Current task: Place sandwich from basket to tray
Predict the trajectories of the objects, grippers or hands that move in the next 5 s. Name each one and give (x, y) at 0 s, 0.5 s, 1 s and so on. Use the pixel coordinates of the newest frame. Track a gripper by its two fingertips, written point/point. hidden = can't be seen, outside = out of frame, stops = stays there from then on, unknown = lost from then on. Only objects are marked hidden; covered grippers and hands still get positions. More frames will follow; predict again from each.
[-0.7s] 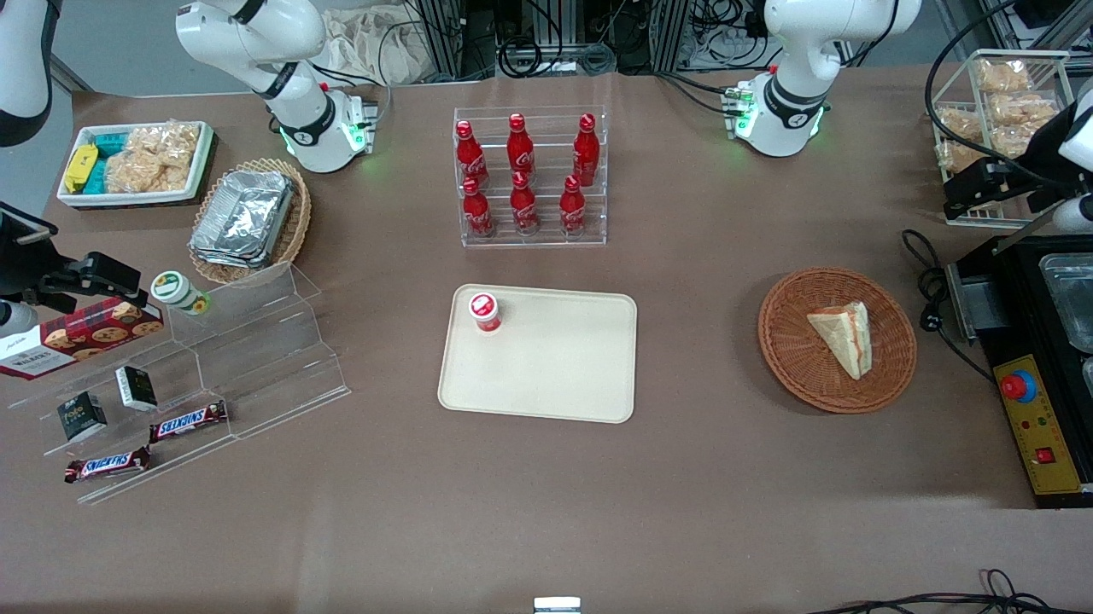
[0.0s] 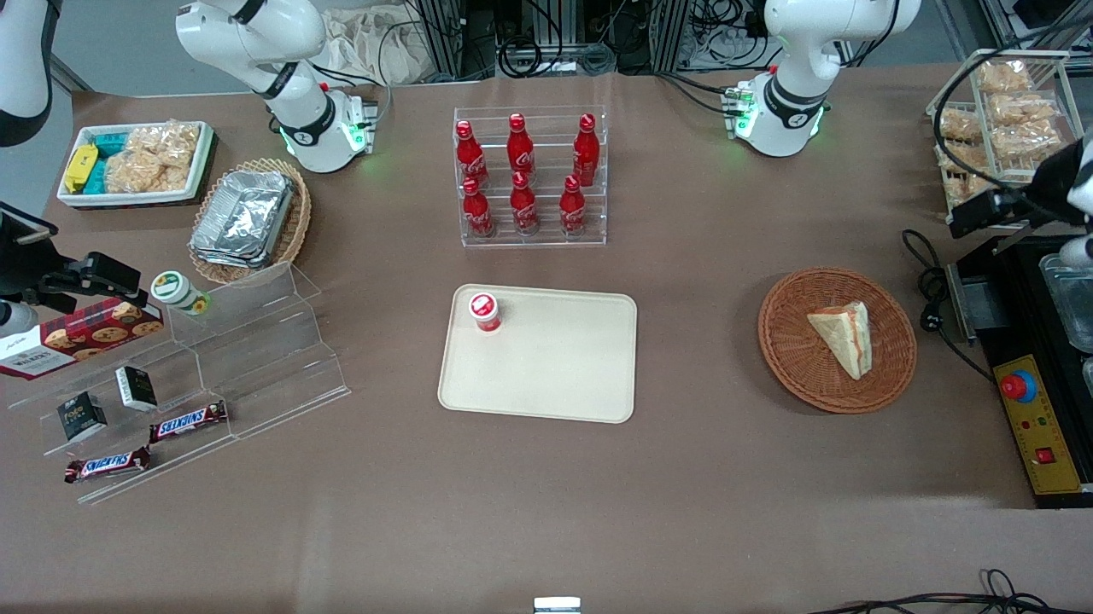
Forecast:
triangular sandwich: (844, 338) (844, 338) (844, 338) (844, 338) (845, 337) (857, 333) (816, 314) (724, 287) (615, 316) hidden hidden
gripper: (957, 242)/(1026, 232) (932, 318)/(986, 299) (877, 345)/(919, 324) (845, 354)/(882, 332) (838, 354)/(859, 340) (850, 360)/(860, 354) (852, 319)/(868, 313) (708, 274)/(727, 270) (617, 317)/(633, 315) (601, 350)/(615, 349) (593, 355)/(620, 353)

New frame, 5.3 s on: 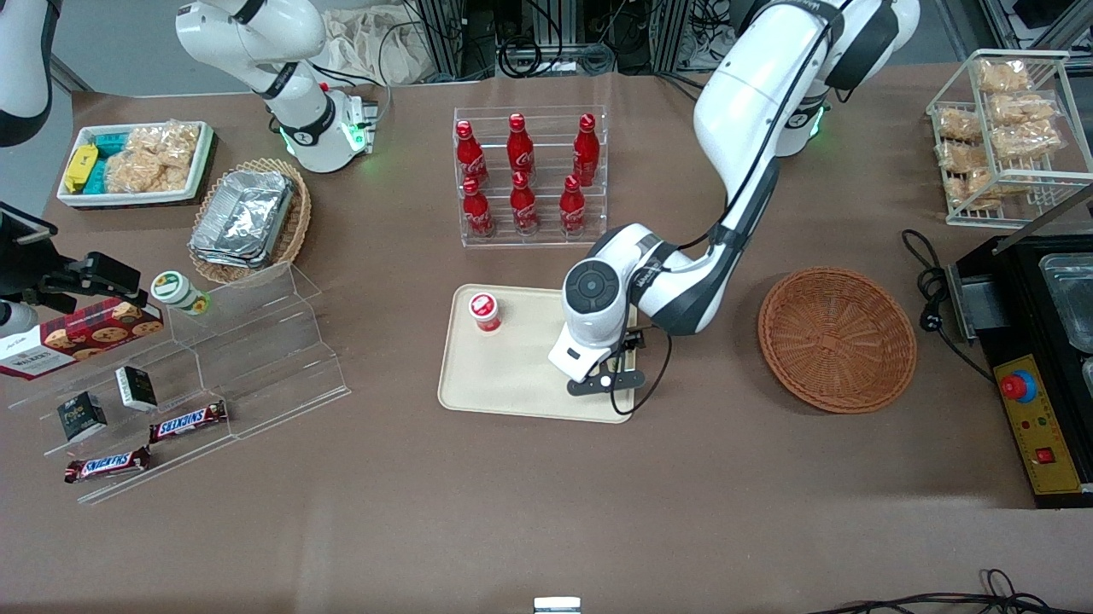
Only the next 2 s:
gripper: (582, 364)/(626, 357) (654, 379)/(706, 357) (764, 375)/(820, 350) (869, 333)/(932, 315) (935, 283)/(1005, 273)

